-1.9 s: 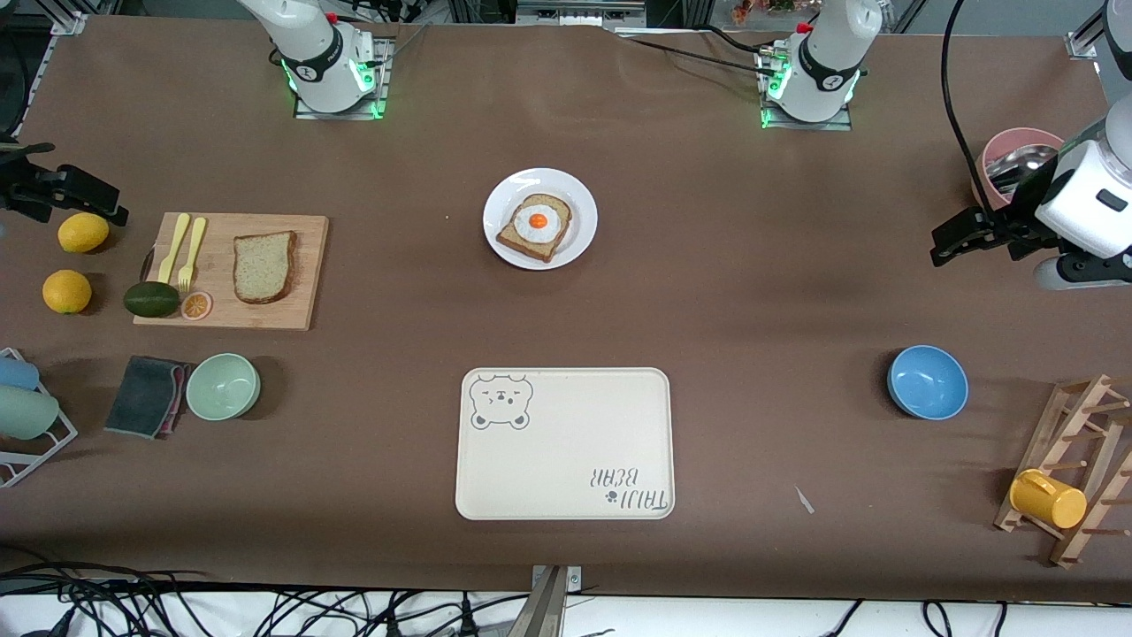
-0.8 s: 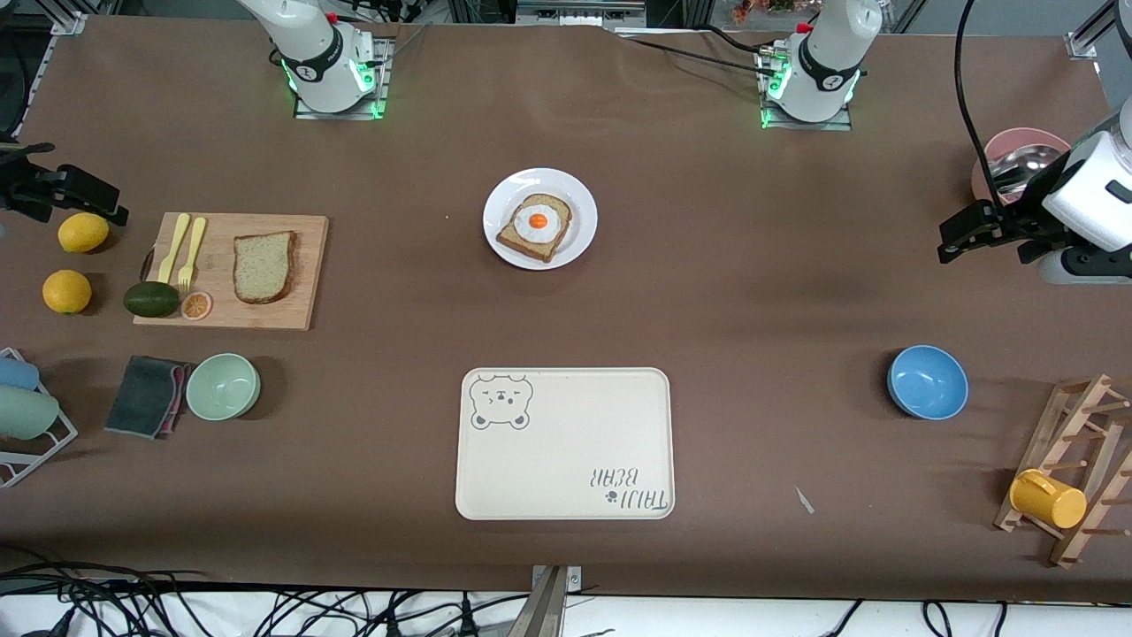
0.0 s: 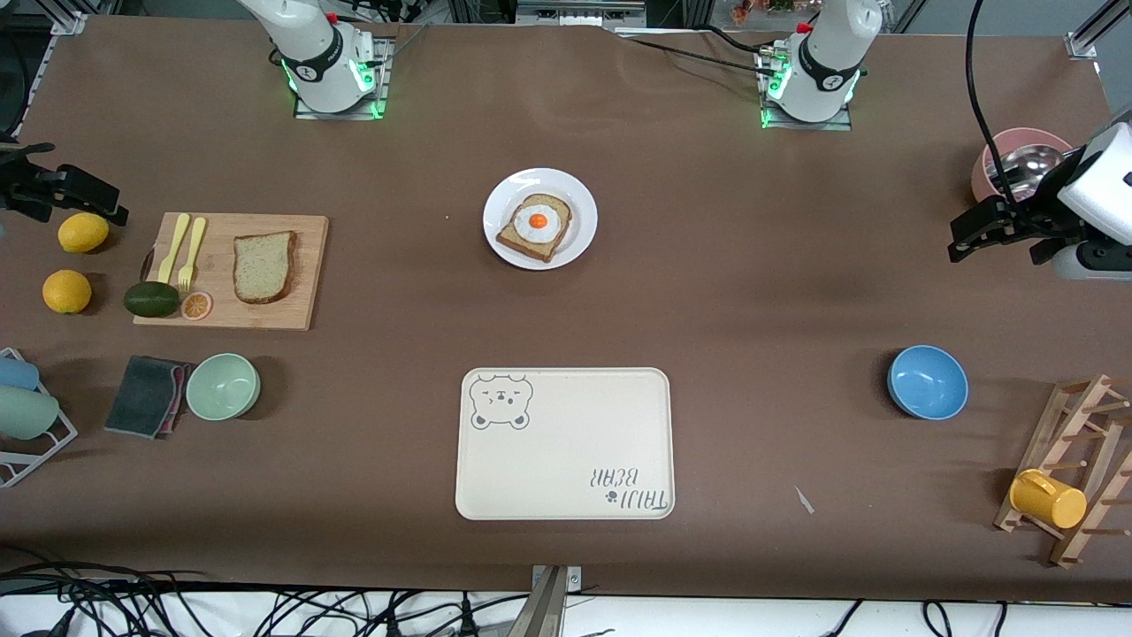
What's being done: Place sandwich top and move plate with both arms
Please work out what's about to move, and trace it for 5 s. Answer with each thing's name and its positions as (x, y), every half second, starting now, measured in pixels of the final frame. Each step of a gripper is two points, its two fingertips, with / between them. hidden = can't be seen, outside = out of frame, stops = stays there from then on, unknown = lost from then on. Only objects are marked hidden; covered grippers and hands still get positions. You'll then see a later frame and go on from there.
robot's right gripper: (52, 215)/(122, 219) (52, 215)/(122, 219) (102, 231)/(165, 234) (191, 263)/(246, 262) (240, 293)/(291, 297) (256, 283)/(300, 296) (259, 284)/(298, 298) (262, 286)/(287, 296) (269, 287)/(282, 292) (275, 289)/(277, 290) (284, 278)/(286, 279)

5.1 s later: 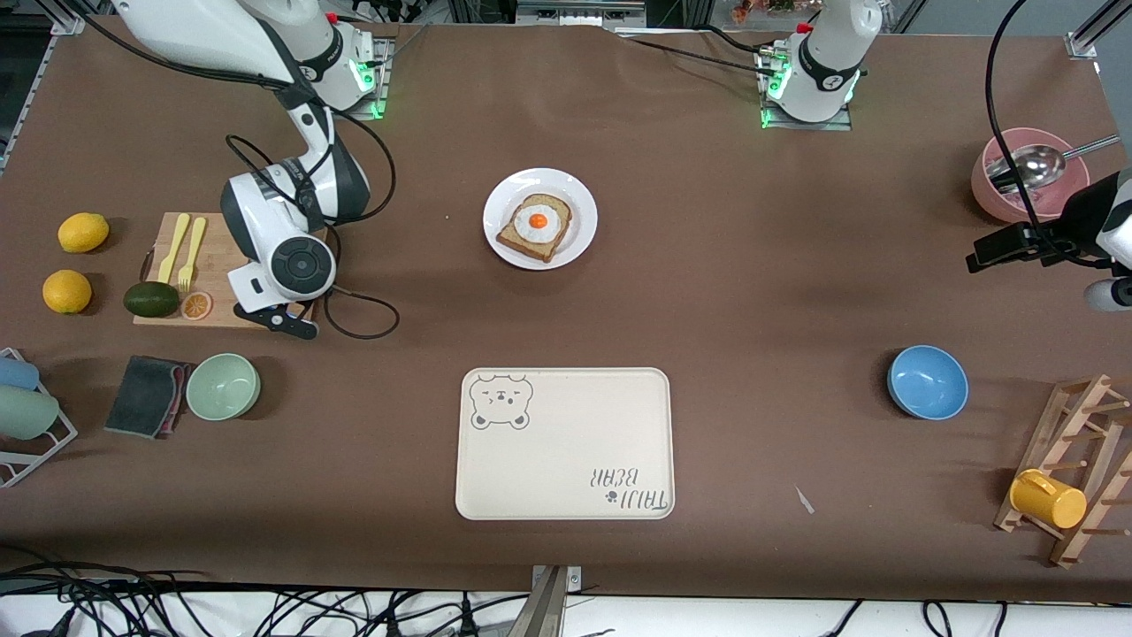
plain bread slice: hidden hidden (467, 198) (518, 201) (534, 204) stops
robot's left gripper: (971, 264)/(1038, 259) (967, 264)/(1035, 259) (969, 266)/(1036, 260) (968, 266)/(1034, 261) (967, 263)/(1032, 257) (964, 263)/(1029, 256) (953, 265)/(1017, 260) (949, 271)/(1013, 267) (958, 291)/(1024, 290) (903, 269)/(962, 269) (841, 253)/(888, 253)
robot's right gripper: (291, 277)/(292, 278) (352, 249)/(354, 250) (468, 217)/(469, 219) (517, 218)/(517, 219) (529, 225)/(531, 229) (514, 223)/(533, 258) (420, 258)/(461, 294) (304, 287)/(362, 306) (193, 282)/(257, 291) (101, 237)/(165, 244) (69, 215)/(138, 221)

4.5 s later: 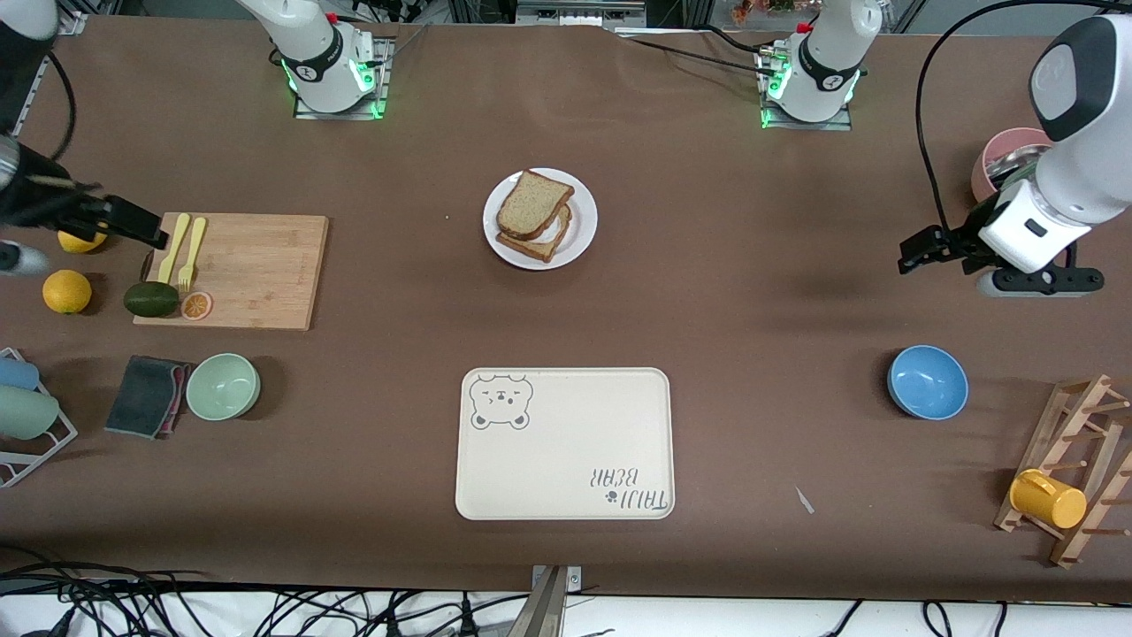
robot's left gripper: (901, 267)/(960, 268) (840, 253)/(886, 254) (795, 249)/(840, 258) (783, 257)/(826, 266) (713, 253)/(748, 264) (654, 262)/(687, 274) (639, 249)/(666, 262) (619, 242)/(643, 255) (613, 237)/(638, 251) (600, 237)/(627, 250) (592, 233)/(616, 247)
robot's right gripper: (96, 235)/(161, 242) (70, 215)/(139, 221) (76, 212)/(146, 216) (78, 211)/(149, 214) (73, 206)/(143, 210) stops

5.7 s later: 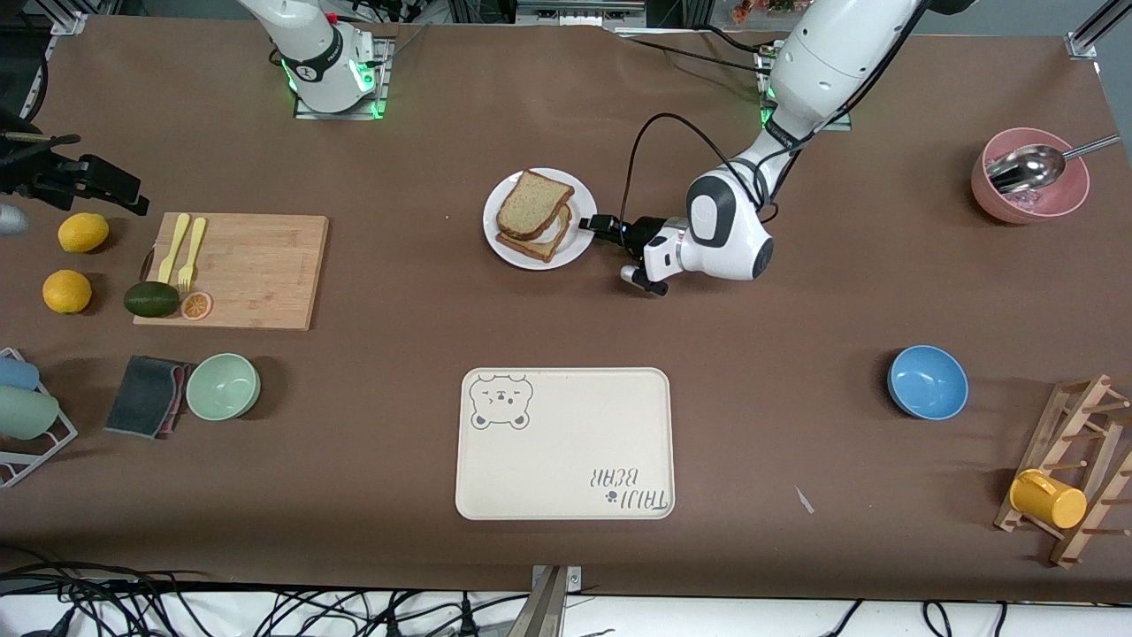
plain bread slice: (534, 205) (534, 205) (523, 216) (521, 234) (520, 253) (523, 277) (525, 319) (525, 366) (528, 403) (534, 419) (544, 434)
white round plate: (540, 218) (540, 218) (532, 219) (530, 235) (529, 253) (532, 277) (534, 318) (534, 364) (538, 399) (542, 416) (554, 429)
bread slice with fried egg: (534, 227) (534, 227) (528, 231) (527, 249) (527, 267) (532, 291) (535, 333) (536, 380) (540, 415) (546, 430) (557, 444)
robot's left gripper: (579, 223)/(594, 231) (580, 223)/(588, 227) (576, 222)/(577, 223) (575, 231)/(577, 231) (581, 248)/(582, 249) (587, 272)/(588, 273) (588, 296)/(589, 296) (587, 350)/(588, 350) (591, 382)/(592, 382) (591, 395)/(593, 395) (600, 410)/(601, 410)

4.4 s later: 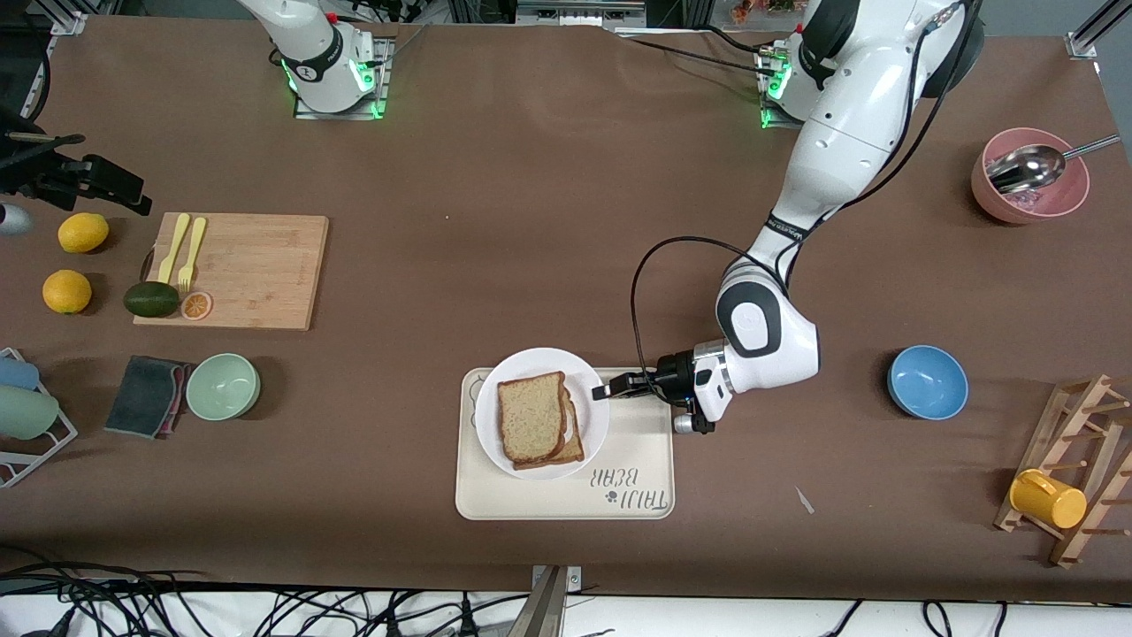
plain bread slice: (532, 418) (543, 433) (551, 442) stops
white round plate: (541, 414) (553, 428) (561, 437) stops
bread slice with fried egg: (545, 428) (555, 442) (563, 451) stops
robot's left gripper: (591, 394)/(592, 394) (598, 409)/(599, 409) (607, 414)/(608, 414) (602, 414)/(612, 414) (613, 417)/(637, 420) (649, 437)/(677, 441) (711, 428)/(751, 430) (798, 392)/(848, 394) (884, 313)/(943, 316) (896, 269)/(957, 274) (939, 248)/(1002, 251)

